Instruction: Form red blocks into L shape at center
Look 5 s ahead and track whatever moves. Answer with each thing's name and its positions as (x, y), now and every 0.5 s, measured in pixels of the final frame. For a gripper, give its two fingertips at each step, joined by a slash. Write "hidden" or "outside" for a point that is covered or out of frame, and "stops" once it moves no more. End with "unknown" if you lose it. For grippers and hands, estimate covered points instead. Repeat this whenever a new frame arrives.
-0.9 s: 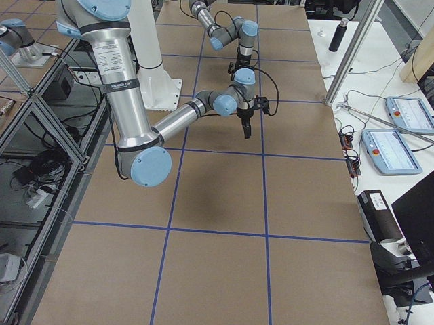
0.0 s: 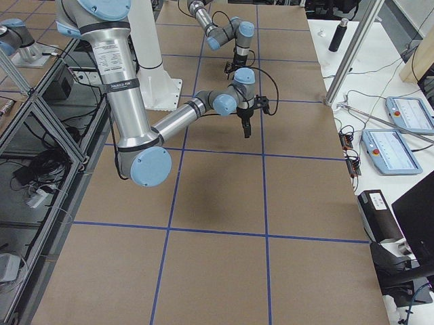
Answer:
robot's left gripper: (227, 79)/(240, 81) (226, 80)/(240, 83) (226, 81)/(240, 84) (226, 82)/(240, 85) (227, 80)/(241, 83) (226, 71)/(239, 75) (224, 59)/(236, 63) (226, 38)/(235, 43) (233, 17)/(237, 22) (241, 3)/(242, 8) (242, 1)/(243, 6)
robot's right gripper: (244, 124)/(247, 137) (244, 124)/(247, 137) (243, 124)/(247, 138) (243, 125)/(247, 138) (243, 125)/(246, 138) (244, 123)/(247, 137) (244, 120)/(247, 133) (245, 117)/(247, 132) (256, 136)/(260, 153) (269, 170)/(276, 191) (269, 175)/(276, 196)

